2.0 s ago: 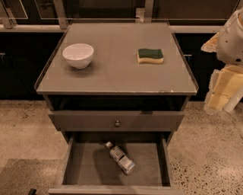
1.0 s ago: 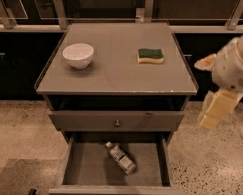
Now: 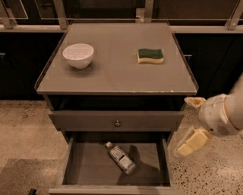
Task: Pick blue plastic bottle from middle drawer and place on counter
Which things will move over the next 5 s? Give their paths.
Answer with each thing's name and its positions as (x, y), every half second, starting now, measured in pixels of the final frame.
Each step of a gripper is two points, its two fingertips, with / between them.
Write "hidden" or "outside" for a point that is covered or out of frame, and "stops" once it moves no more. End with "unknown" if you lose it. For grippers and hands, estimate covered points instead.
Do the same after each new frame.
robot gripper with yellow fingers: (185, 99)/(177, 155) (174, 112)/(163, 164) (163, 124)/(149, 173) (154, 132)/(137, 178) (148, 133)/(128, 175) (144, 136)/(124, 177) (136, 143)/(114, 182) (130, 145)/(109, 183) (128, 144)/(109, 180) (126, 143)/(109, 178) (125, 144)/(108, 177)

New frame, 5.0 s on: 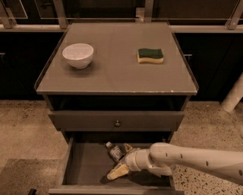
plastic tea bottle: (121, 158) (121, 158) (121, 158) (121, 159) (119, 160) (116, 162) (112, 163) (112, 164) (112, 164) (115, 163) (124, 160)
robot gripper with yellow fingers: (125, 144)/(108, 177) (123, 146)/(105, 177) (121, 147)/(103, 177) (122, 148)/(102, 178) (123, 150)/(104, 179) (120, 153)/(105, 174) (116, 156)/(107, 169) (115, 156)/(108, 168) (115, 156)/(108, 169) (118, 155)/(112, 168) (128, 152)/(122, 166)

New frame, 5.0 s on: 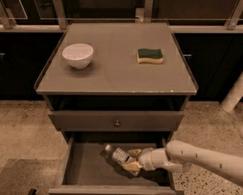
plastic tea bottle: (124, 160) (134, 159) (137, 159) (135, 160) (134, 160) (134, 157) (134, 153) (139, 133) (144, 112) (146, 97) (140, 88)
robot gripper with yellow fingers: (128, 152)/(122, 166) (137, 150)/(134, 165) (138, 149)/(137, 165) (137, 149)/(135, 166) (135, 149)/(134, 168) (135, 144)/(134, 164) (135, 140)/(133, 161) (139, 119)/(138, 141) (144, 98)/(142, 122) (146, 82)/(144, 107) (141, 74)/(140, 97)

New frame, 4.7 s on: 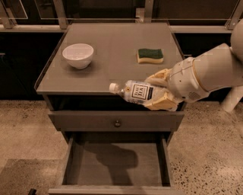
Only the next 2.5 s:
plastic tea bottle: (144, 95) (139, 84) (133, 74) (131, 71) (131, 71) (130, 73)
robot gripper with yellow fingers: (145, 80)/(144, 105) (139, 70)/(138, 92) (133, 61)/(133, 81) (131, 59)/(132, 77) (130, 59)/(131, 78) (129, 61)/(131, 80)

